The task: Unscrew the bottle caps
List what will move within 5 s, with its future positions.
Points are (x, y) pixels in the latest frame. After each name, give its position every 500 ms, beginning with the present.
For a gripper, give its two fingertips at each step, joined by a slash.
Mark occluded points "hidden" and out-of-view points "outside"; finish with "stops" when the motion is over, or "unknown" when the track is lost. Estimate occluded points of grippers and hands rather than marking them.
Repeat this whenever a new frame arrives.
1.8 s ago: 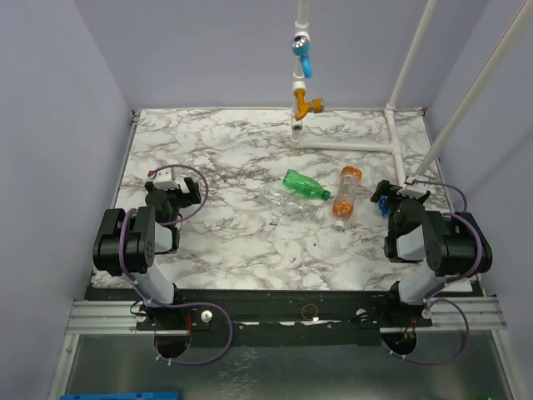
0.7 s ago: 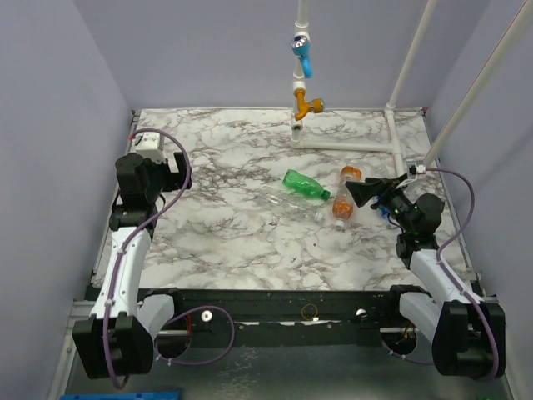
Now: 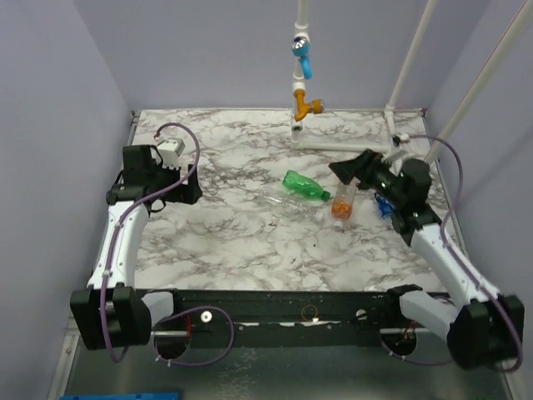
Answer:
clear plastic bottle with blue-and-white cap: (291, 202) (291, 202) (291, 202) (279, 201) (240, 166) (235, 185) (227, 192) (220, 190) (218, 174) (216, 155) (213, 147)
robot's left gripper: (176, 186)/(202, 191) (184, 178)/(208, 183) (196, 183)/(217, 190) (206, 184)/(225, 195) (209, 175)/(218, 209) (218, 176)/(215, 205) (217, 177)/(211, 206) (218, 182)/(215, 199) (216, 173)/(219, 188) (218, 146)/(227, 161) (216, 137)/(232, 160)
robot's right gripper: (331, 164)/(348, 167) (279, 197)/(304, 187) (284, 209)/(304, 199) (280, 223)/(294, 215) (250, 191)/(260, 185) (237, 213)/(247, 205) (224, 217)/(233, 208) (219, 212)/(230, 203) (222, 161)/(249, 143) (230, 128)/(259, 118) (230, 116)/(236, 114)

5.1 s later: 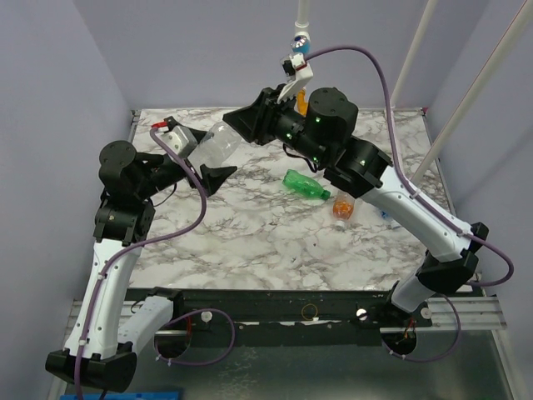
clear plastic bottle with blue-and-white cap: (213, 147) (219, 161) (219, 159) (218, 153) (221, 153) (230, 157) (223, 152) (215, 147) (213, 147) (216, 149) (222, 152)
robot's left gripper: (216, 135)/(237, 165) (228, 143)/(237, 158) (230, 141)/(238, 152) (227, 133)/(236, 143) (229, 132)/(237, 142) (245, 144)/(246, 156) (242, 144)/(246, 157) (220, 122)/(231, 133) (221, 126)/(232, 136) (224, 127)/(234, 137) (229, 130)/(238, 141)
robot's right gripper: (226, 116)/(233, 114) (220, 125)/(228, 120) (210, 112)/(229, 104) (216, 103)/(228, 100) (215, 102)/(223, 99) (227, 120)/(228, 110) (216, 111)/(231, 82) (204, 106)/(225, 94) (204, 102)/(224, 91) (205, 101)/(218, 94) (208, 104)/(215, 98)

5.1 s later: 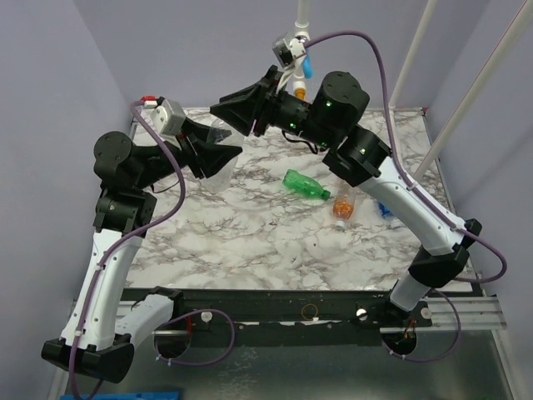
clear plastic bottle with blue-and-white cap: (223, 153) (230, 167) (225, 149) (221, 152) (218, 155) (221, 156) (229, 169) (237, 188) (232, 166) (224, 155) (217, 147)
robot's left gripper: (233, 134)/(241, 146) (248, 152)/(249, 167) (229, 132)/(239, 142) (227, 134)/(238, 143) (228, 135)/(238, 144) (229, 135)/(239, 144) (243, 144)/(248, 156) (255, 179)/(252, 193) (243, 149)/(250, 163) (223, 127)/(235, 137) (223, 128)/(235, 138)
robot's right gripper: (211, 110)/(217, 103) (221, 148)/(220, 116) (216, 80)/(249, 69) (216, 104)/(245, 93) (211, 111)/(228, 103) (212, 111)/(220, 108) (220, 123)/(223, 115) (242, 168)/(235, 156) (224, 122)/(237, 96) (206, 113)/(227, 97) (210, 107)/(226, 98)

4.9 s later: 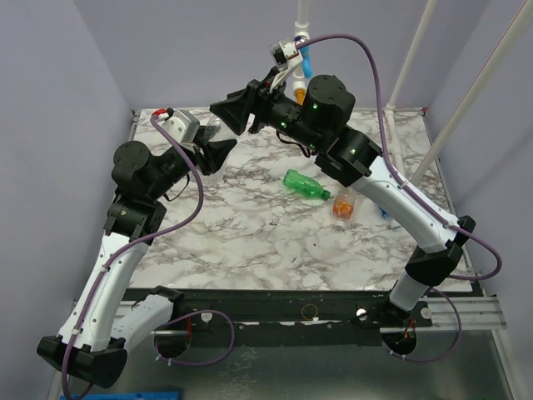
clear plastic bottle with blue-and-white cap: (217, 147) (217, 148) (221, 146) (238, 165) (239, 180) (238, 166) (231, 156) (230, 154) (239, 171) (238, 174) (236, 174)
robot's left gripper: (223, 128)/(235, 138) (223, 128)/(235, 138) (230, 130)/(241, 140) (253, 152)/(255, 165) (258, 171)/(256, 184) (248, 144)/(254, 158) (238, 131)/(247, 144) (238, 132)/(247, 144) (255, 158)/(256, 173) (255, 161)/(255, 178) (253, 164)/(251, 184)
robot's right gripper: (210, 107)/(226, 98) (216, 107)/(222, 104) (219, 109)/(225, 104) (242, 131)/(238, 122) (255, 156)/(241, 139) (226, 114)/(234, 82) (210, 102)/(224, 89) (212, 101)/(219, 95) (230, 145)/(225, 133) (256, 165)/(246, 114) (250, 194)/(249, 154)

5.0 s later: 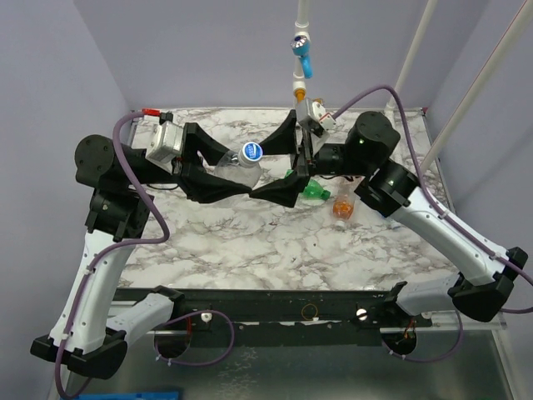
clear plastic bottle with blue-and-white cap: (236, 174) (234, 161) (234, 161) (238, 178) (242, 176) (240, 181) (240, 182) (240, 183) (240, 184) (240, 185) (250, 182)
robot's left gripper: (253, 164)/(251, 184) (250, 147)/(252, 167) (243, 120)/(252, 160) (242, 114)/(244, 149) (250, 128)/(250, 140) (249, 115)/(248, 146) (250, 128)/(249, 145) (250, 132)/(250, 143) stops
robot's right gripper: (250, 193)/(248, 153) (235, 187)/(229, 151) (232, 178)/(230, 164) (238, 196)/(235, 183) (244, 195)/(239, 181) (242, 200)/(237, 187) (241, 198)/(237, 185) (242, 202)/(237, 179) (237, 193)/(224, 154) (229, 190)/(217, 171) (236, 186)/(226, 167)

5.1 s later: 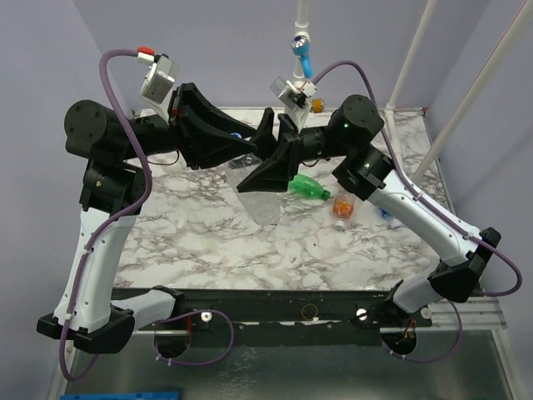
clear plastic bottle with blue-and-white cap: (253, 181) (252, 167) (240, 152) (246, 150) (264, 163) (266, 186) (257, 184) (257, 182) (256, 177) (253, 163) (246, 154)
robot's left gripper: (254, 132)/(254, 142) (248, 111)/(251, 119) (225, 88)/(232, 92) (202, 83)/(234, 91) (243, 114)/(252, 144) (252, 136)/(248, 173) (254, 141)/(249, 173) (254, 144)/(253, 156) (253, 134)/(254, 145) (247, 113)/(251, 122) (232, 96)/(239, 101)
robot's right gripper: (237, 183)/(229, 164) (232, 164)/(232, 145) (211, 140)/(226, 122) (217, 144)/(234, 128) (251, 183)/(246, 160) (255, 194)/(243, 173) (245, 189)/(234, 170) (247, 191)/(234, 172) (243, 183)/(233, 164) (237, 163)/(236, 144) (219, 147)/(231, 130)

